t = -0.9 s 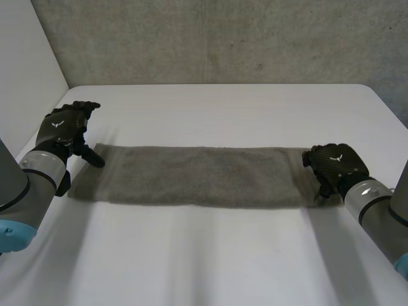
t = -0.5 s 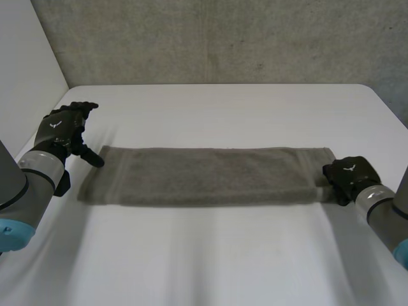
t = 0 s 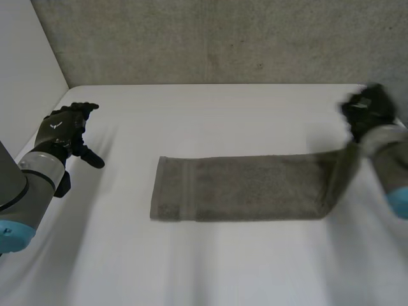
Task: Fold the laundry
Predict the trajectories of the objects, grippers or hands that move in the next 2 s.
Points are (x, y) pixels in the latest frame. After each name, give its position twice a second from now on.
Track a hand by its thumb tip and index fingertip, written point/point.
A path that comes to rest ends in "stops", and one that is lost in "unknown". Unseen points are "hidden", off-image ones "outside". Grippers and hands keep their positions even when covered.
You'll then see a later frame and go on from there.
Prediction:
gray towel: (254, 186) (237, 186) (220, 187) (196, 181) (189, 185)
left robot hand: (103, 166)/(98, 106) (105, 169)/(101, 110) (107, 172)/(104, 114) (120, 127)/(119, 53) (151, 156)/(155, 92)
right robot hand: (350, 128)/(344, 113) (320, 163)/(313, 146) (290, 197)/(282, 180) (175, 197)/(164, 182) (197, 193)/(183, 145)

